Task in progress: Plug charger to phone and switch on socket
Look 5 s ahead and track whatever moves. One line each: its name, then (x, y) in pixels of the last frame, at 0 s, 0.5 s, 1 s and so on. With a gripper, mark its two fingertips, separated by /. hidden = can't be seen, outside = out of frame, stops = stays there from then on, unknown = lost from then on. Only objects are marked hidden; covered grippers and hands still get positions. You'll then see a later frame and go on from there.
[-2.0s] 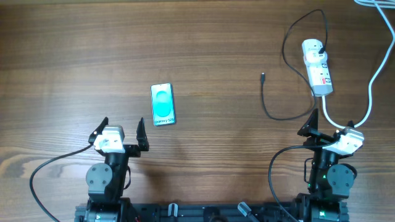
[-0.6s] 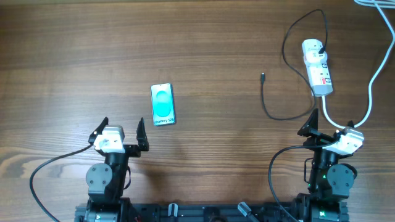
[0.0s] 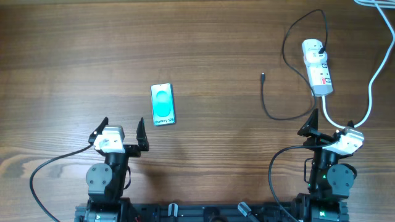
robot's left gripper: (108, 118)/(141, 119) (109, 117)/(142, 118) (106, 116)/(141, 119) (101, 90)/(137, 92) (102, 84)/(139, 84) (123, 86)/(155, 92) (134, 95)/(162, 89) (141, 103)/(170, 98) (149, 110)/(176, 107) stops

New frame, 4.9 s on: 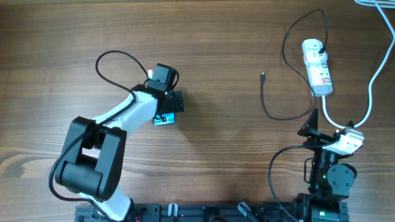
blue-screen smartphone: (163, 105) (163, 105) (163, 104) (164, 104) (164, 104) (164, 104) (163, 107) (169, 103) (176, 95) (188, 93) (189, 90)
robot's left gripper: (149, 107)/(176, 105) (153, 108)/(173, 106) (150, 107)/(176, 108) (150, 106)/(177, 106) (156, 106)/(172, 106) (156, 105)/(173, 106) (154, 110)/(171, 110) (160, 104)/(177, 104) (167, 97)/(186, 95) (177, 95)/(195, 88) (182, 95)/(194, 80)

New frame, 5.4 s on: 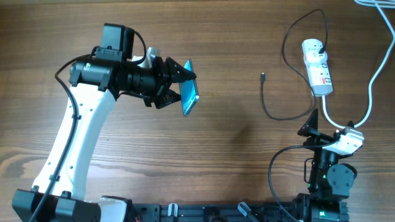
blue-screen smartphone: (188, 88) (188, 88) (188, 88) (186, 90) (182, 92) (188, 99) (196, 105) (196, 103) (194, 100) (192, 97) (193, 105)
robot's left gripper: (183, 95)/(193, 79) (183, 96)/(193, 79) (183, 96)/(193, 79) (175, 94)/(187, 78) (165, 96)/(183, 85) (178, 98)/(197, 92) (188, 108)/(206, 103) (186, 104)/(204, 98) (187, 95)/(204, 90) (182, 96)/(200, 95) (184, 105)/(203, 105)

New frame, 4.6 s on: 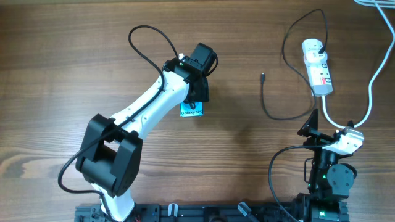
blue-screen smartphone: (192, 97) (196, 104) (211, 102) (218, 99) (214, 96) (212, 96) (202, 91) (196, 84) (197, 82) (198, 80) (199, 77)
robot's left gripper: (182, 96)/(200, 95) (185, 108)/(203, 107) (211, 108)/(229, 103) (213, 103)/(229, 93) (207, 100)/(223, 91) (205, 100)/(222, 92) (195, 95)/(211, 87) (189, 90)/(202, 77) (192, 89)/(204, 75) (192, 87)/(205, 73) (189, 84)/(202, 71)
robot's right gripper: (316, 110)/(349, 121) (316, 110)/(349, 121) (316, 110)/(349, 121) (316, 110)/(349, 121) (316, 110)/(349, 121) (316, 110)/(349, 121) (316, 110)/(349, 121) (303, 108)/(311, 117) (287, 111)/(294, 117) (273, 99)/(286, 105) (230, 92)/(250, 95)

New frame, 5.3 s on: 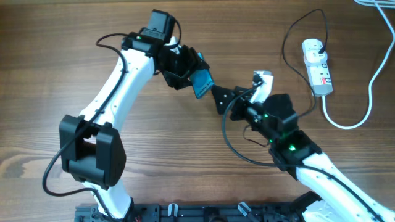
blue-screen smartphone: (199, 76) (206, 76) (209, 76) (215, 79) (217, 80) stops
robot's left gripper: (193, 82)/(207, 69) (198, 82)/(212, 70) (202, 82)/(216, 70) (205, 84)/(219, 72) (210, 87)/(225, 75) (213, 88)/(228, 77) stops
robot's right gripper: (213, 87)/(235, 88) (208, 84)/(225, 86) (210, 82)/(225, 85) (211, 82)/(224, 85) (212, 81)/(222, 85) (214, 82)/(221, 84) (216, 82)/(221, 84) (218, 83)/(220, 84) stops

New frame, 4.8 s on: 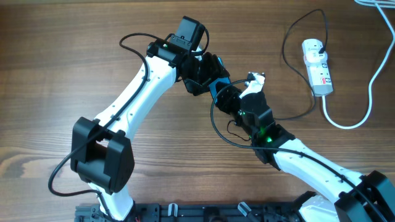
blue-screen smartphone: (218, 80) (215, 83) (212, 86) (205, 88) (203, 83) (203, 81) (205, 75) (201, 73) (181, 77) (169, 80) (181, 82)
robot's left gripper: (212, 88)/(227, 77) (208, 91)/(232, 73) (145, 81)/(165, 56) (126, 104)/(145, 76) (169, 94)/(187, 71) (194, 87)/(205, 74) (204, 72)/(205, 71) (203, 73)/(204, 72) (153, 74)/(154, 73) (166, 71)/(166, 71) (186, 76)/(186, 76)
robot's right gripper: (218, 84)/(219, 84) (215, 84)/(215, 85) (221, 85)/(221, 86) (209, 88)/(209, 89) (210, 83)/(210, 84) (207, 84)/(207, 85) (211, 77)/(211, 79) (210, 77)/(209, 83) (215, 79)/(221, 100) (236, 61)/(263, 73) (258, 70)/(275, 78)

